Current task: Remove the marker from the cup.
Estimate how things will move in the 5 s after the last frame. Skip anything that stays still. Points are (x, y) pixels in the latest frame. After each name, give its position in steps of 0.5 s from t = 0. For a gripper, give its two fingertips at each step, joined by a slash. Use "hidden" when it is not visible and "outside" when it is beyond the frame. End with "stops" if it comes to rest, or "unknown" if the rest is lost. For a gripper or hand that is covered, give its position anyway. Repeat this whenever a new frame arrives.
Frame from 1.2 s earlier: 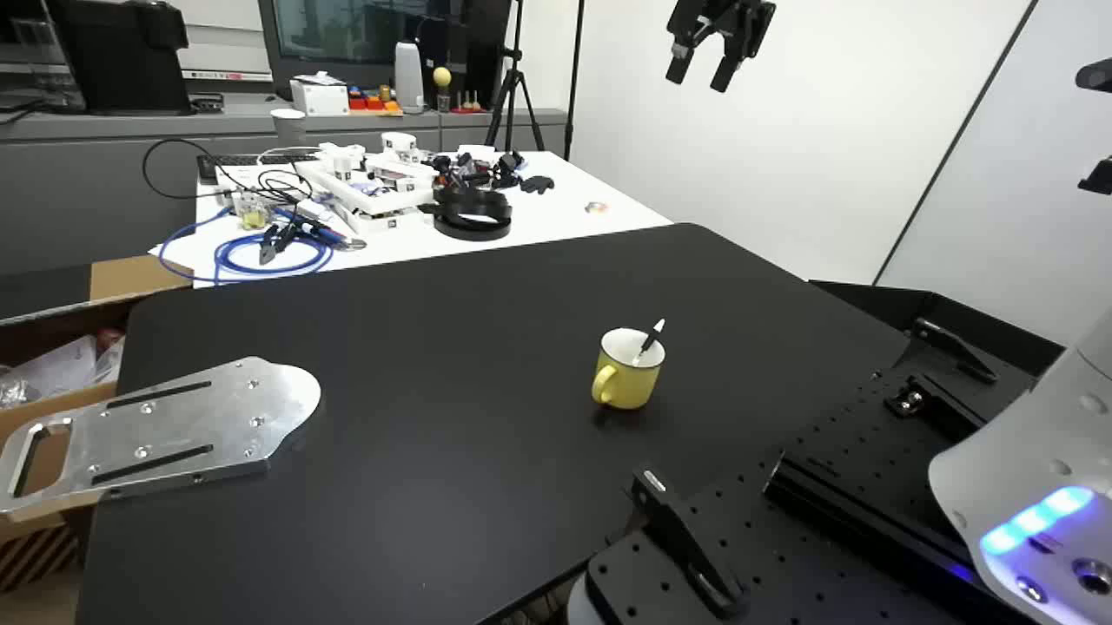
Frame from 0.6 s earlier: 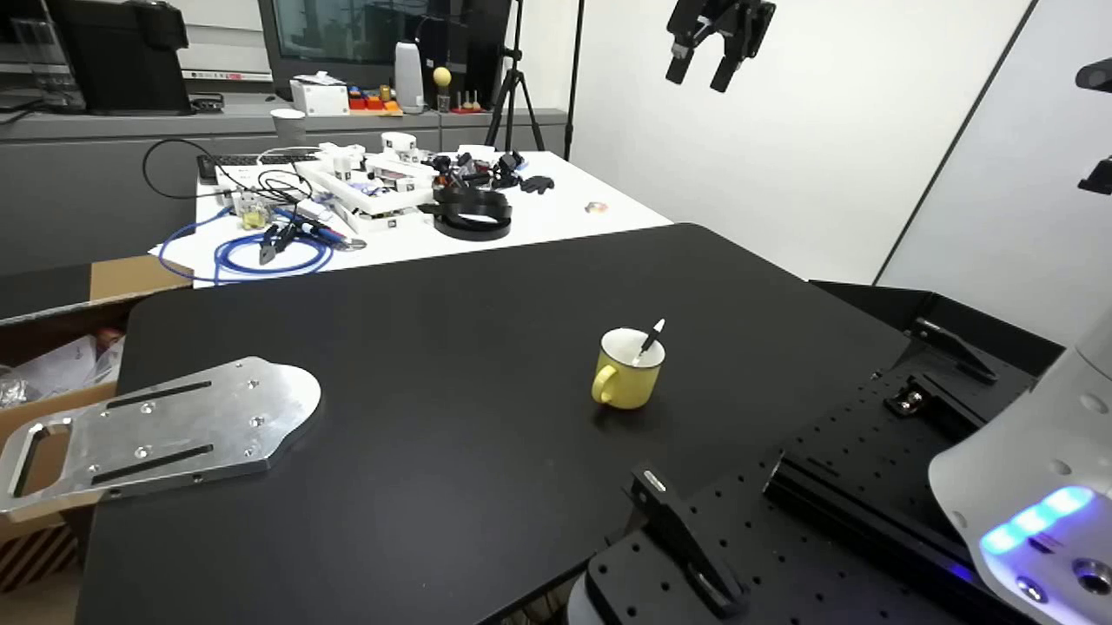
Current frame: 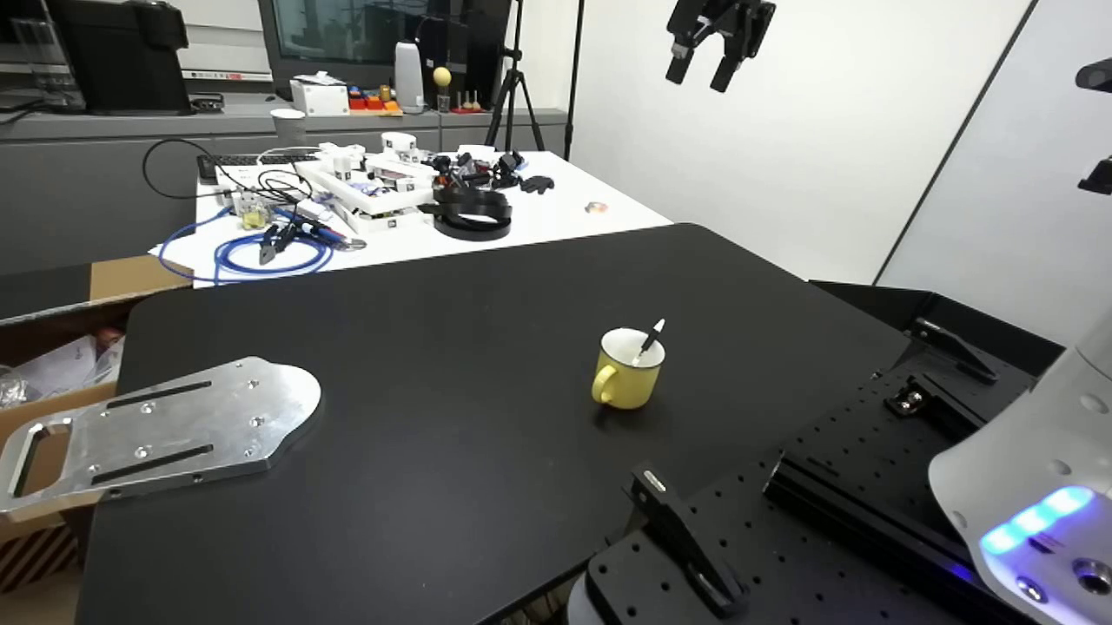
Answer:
gripper: (714, 88)/(674, 80) (714, 88)/(674, 80) (713, 117)/(669, 106) (717, 191)/(669, 176) (721, 254)/(669, 237) (706, 282)/(653, 262) (701, 307)/(649, 288) (691, 320)/(638, 301) (680, 324)/(627, 304) (665, 327)/(634, 316) (652, 325)/(646, 322)

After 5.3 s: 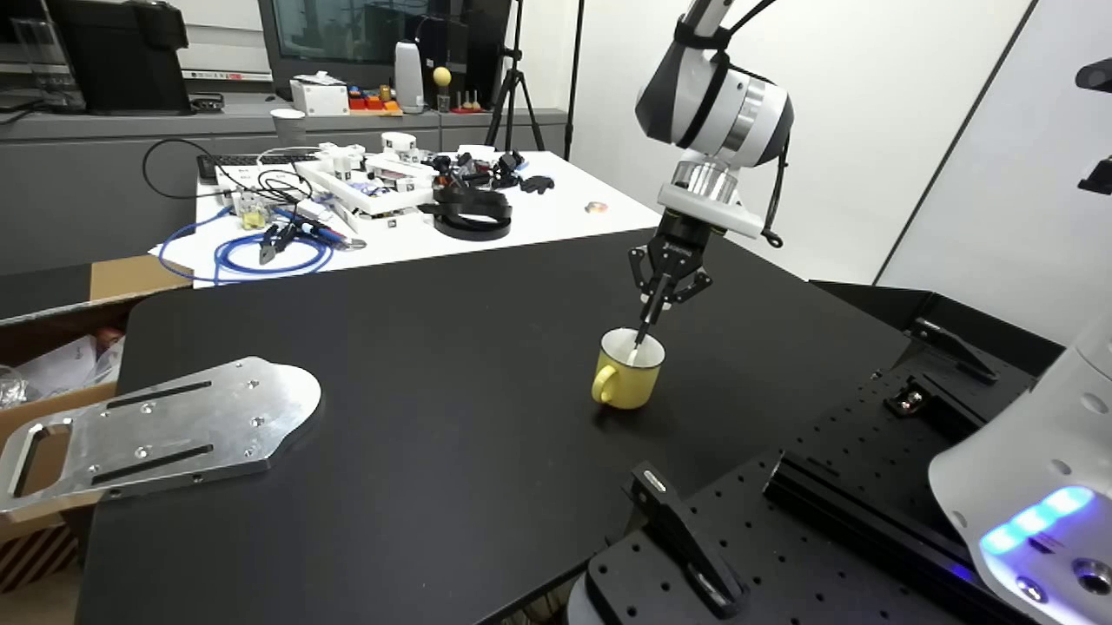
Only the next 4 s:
black and white marker: (638, 344) (625, 301) (642, 263) (681, 253) (697, 278) (702, 308) (694, 331) stops
gripper: (651, 322)/(645, 319) (638, 274)/(632, 271) (655, 226)/(649, 223) (712, 222)/(707, 219) (730, 251)/(725, 248) (724, 296)/(719, 292) (716, 321)/(709, 315) (709, 299)/(684, 280) (705, 240)/(669, 210)

